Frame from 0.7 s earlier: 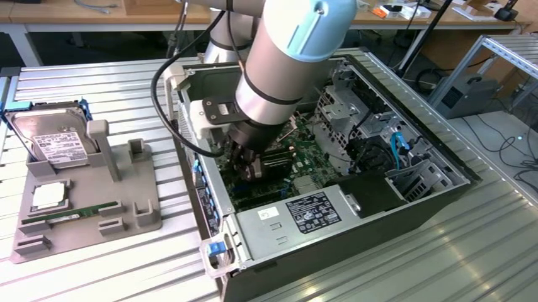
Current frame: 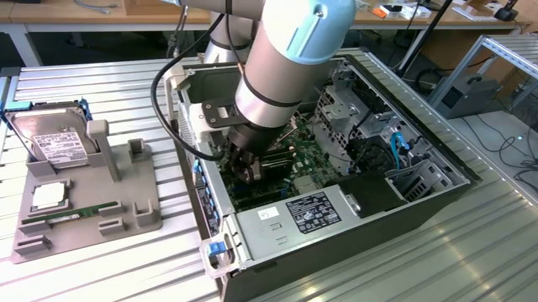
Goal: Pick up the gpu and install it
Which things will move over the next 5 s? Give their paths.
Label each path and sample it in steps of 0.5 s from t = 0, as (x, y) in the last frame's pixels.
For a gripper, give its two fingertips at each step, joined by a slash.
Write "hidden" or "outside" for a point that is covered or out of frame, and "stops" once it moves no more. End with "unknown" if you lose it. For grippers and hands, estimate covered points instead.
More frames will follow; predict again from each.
gripper: (231, 174)/(231, 175) (231, 174)/(231, 175) (243, 171)/(243, 171) (252, 168)/(252, 169) (255, 165)/(255, 165) (257, 160)/(258, 161) (266, 156)/(266, 157) (274, 150)/(275, 150) (283, 146)/(283, 147) (296, 143)/(297, 144) (308, 140)/(308, 140)

